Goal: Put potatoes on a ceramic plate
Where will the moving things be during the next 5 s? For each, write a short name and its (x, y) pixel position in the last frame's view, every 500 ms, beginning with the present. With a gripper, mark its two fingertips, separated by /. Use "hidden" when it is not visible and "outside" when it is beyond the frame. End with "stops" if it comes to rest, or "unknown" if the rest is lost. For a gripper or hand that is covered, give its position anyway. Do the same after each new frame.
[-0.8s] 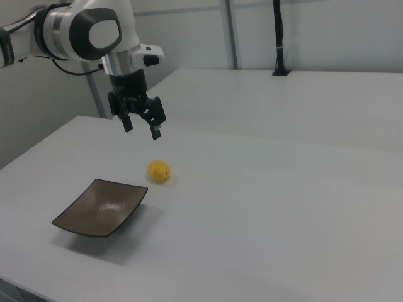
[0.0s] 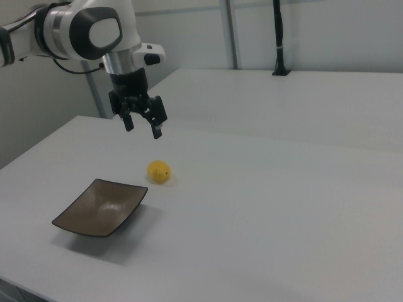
yellow potato: (159, 172) (159, 172) (159, 172) (159, 172) (159, 172) (159, 172) (159, 171) (160, 170) (162, 168) (163, 165) (163, 157)
gripper: (158, 137)/(132, 130) (155, 136)/(132, 127) (145, 135)/(129, 123) (151, 133)/(144, 116) (151, 143)/(158, 122) (142, 159)/(156, 140) (143, 171)/(158, 153) (148, 176)/(162, 158) (154, 181)/(167, 162) (164, 176)/(170, 162) (163, 172)/(170, 158)

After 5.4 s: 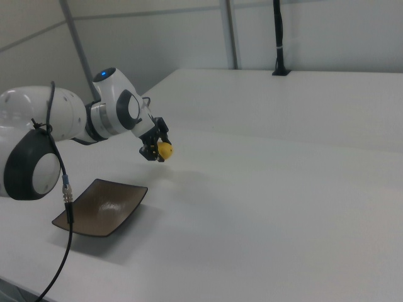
yellow potato: (162, 150) (154, 143) (136, 165) (117, 187) (103, 206) (105, 207) stops
gripper: (163, 161)/(169, 146) (155, 154)/(160, 139) (136, 161)/(139, 148) (119, 175)/(119, 165) (116, 182)/(116, 168) (117, 181)/(115, 168) (116, 172)/(103, 163) (123, 160)/(100, 156) (138, 152)/(112, 146) (156, 154)/(130, 146) (162, 155)/(137, 148)

